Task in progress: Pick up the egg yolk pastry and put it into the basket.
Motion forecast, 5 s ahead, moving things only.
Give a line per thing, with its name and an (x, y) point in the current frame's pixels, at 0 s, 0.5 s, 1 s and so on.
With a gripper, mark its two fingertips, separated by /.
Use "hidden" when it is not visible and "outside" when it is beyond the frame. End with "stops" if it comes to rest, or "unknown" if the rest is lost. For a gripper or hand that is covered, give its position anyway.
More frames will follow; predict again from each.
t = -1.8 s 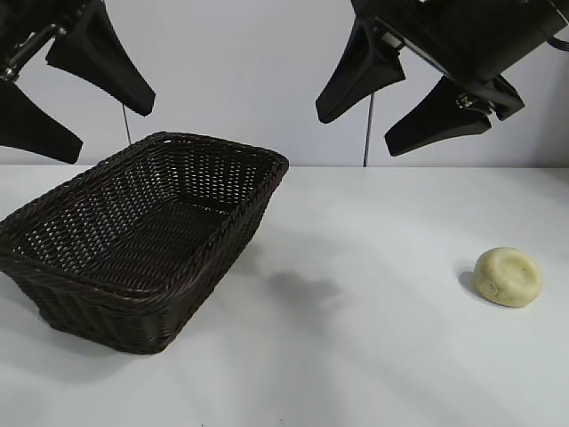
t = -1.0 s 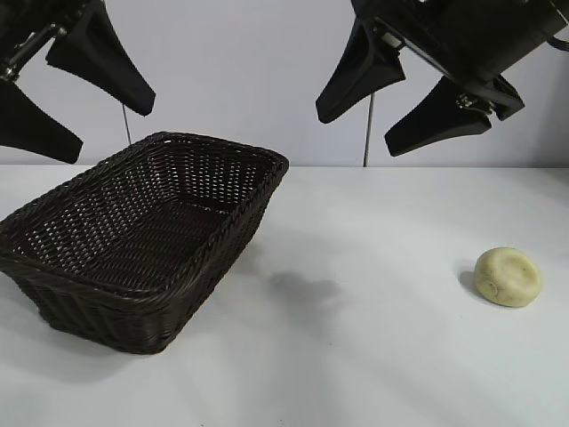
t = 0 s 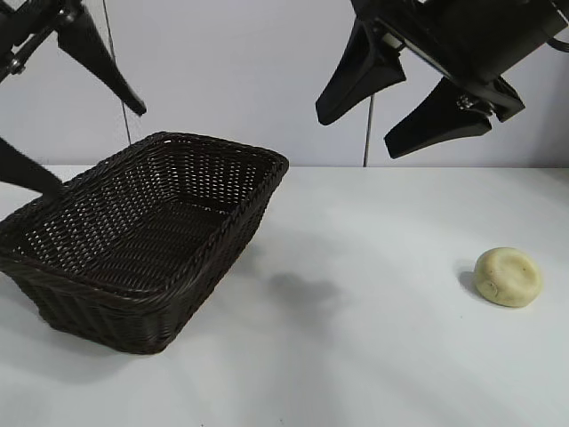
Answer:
dark brown wicker basket: (142, 238) (142, 238) (142, 238) (142, 238) (142, 238) (142, 238) (142, 238) (146, 237) (172, 242) (201, 241) (230, 240)
left gripper: (143, 112)/(61, 190) (113, 161)/(28, 249) (84, 165)/(0, 254) (73, 190)/(0, 272) (74, 221)/(0, 299) (82, 227)/(6, 305) (99, 263)/(22, 337) (78, 274)/(57, 314) (64, 272)/(50, 295) (91, 250)/(73, 266) (118, 228)/(96, 236)

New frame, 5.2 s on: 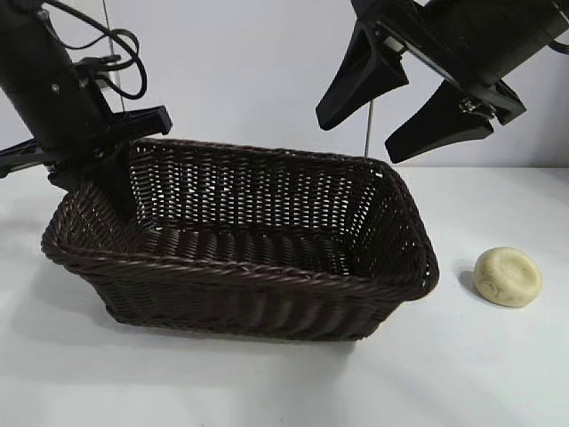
dark brown wicker basket: (242, 239) (248, 256) (248, 261) stops
left gripper: (129, 219)/(105, 224) (140, 238)/(114, 242) (149, 216)/(100, 224) (154, 179)/(78, 191) outside outside outside outside outside outside outside
right gripper: (322, 125)/(391, 157) (322, 125)/(391, 157) (322, 125)/(391, 157) (322, 125)/(391, 157) (322, 125)/(391, 157) (322, 125)/(391, 157) (322, 125)/(391, 157) (322, 125)/(391, 157) (322, 125)/(391, 157) (322, 121)/(392, 157) (343, 127)/(417, 158)

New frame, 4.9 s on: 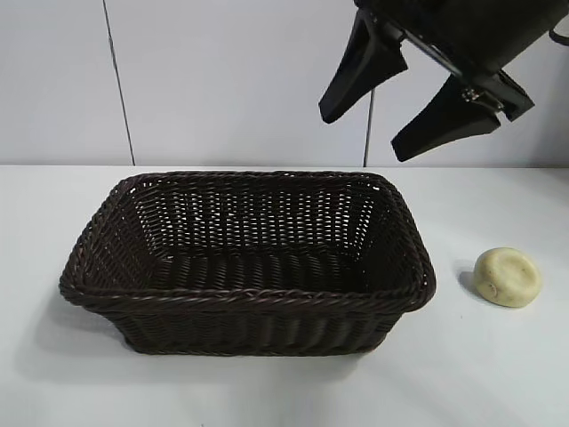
pale yellow egg yolk pastry: (508, 277) (508, 277) (508, 277) (508, 277) (512, 279) (521, 254) (465, 217) (382, 182) (299, 147) (247, 179) (237, 238)
right gripper: (325, 118)/(397, 156) (402, 155)/(481, 164) (495, 154)/(567, 166) (473, 227)/(546, 236) (480, 274)/(539, 275) (506, 262)/(543, 248) (456, 226)/(485, 208) (373, 191)/(401, 173) (291, 156)/(317, 138) (241, 187)/(265, 169) (228, 246)/(256, 228)

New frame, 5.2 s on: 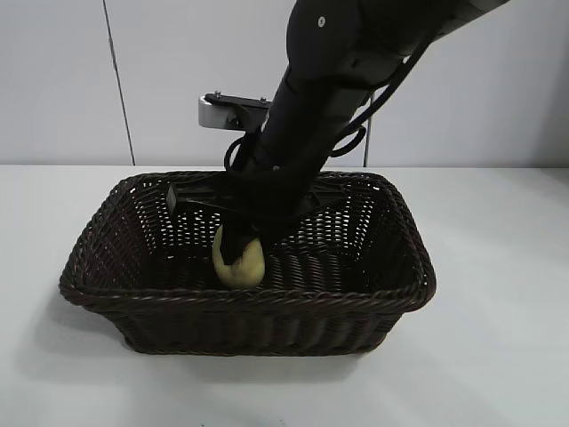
pale yellow egg yolk pastry: (238, 256) (235, 266) stops
right gripper: (229, 263)/(259, 246) (195, 244)/(273, 239) (227, 190)/(307, 187) (332, 163)/(409, 161) (437, 136)/(510, 136) outside outside outside outside outside outside

